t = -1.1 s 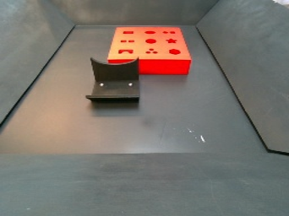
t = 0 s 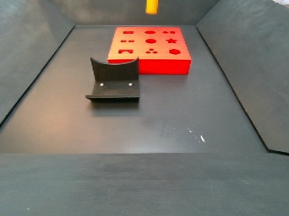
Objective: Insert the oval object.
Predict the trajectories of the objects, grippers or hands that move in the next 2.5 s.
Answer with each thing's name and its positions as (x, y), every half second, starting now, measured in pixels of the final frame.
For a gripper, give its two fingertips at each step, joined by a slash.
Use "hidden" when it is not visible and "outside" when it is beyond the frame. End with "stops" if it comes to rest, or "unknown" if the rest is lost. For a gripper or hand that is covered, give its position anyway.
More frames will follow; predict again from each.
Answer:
yellow oval peg: (152, 1) (150, 6) (149, 14) (150, 17) (151, 24) (151, 31)
robot gripper: outside outside (143, 9)/(156, 8) (144, 12)/(158, 11) (145, 20)/(158, 20) (145, 27)/(158, 26)

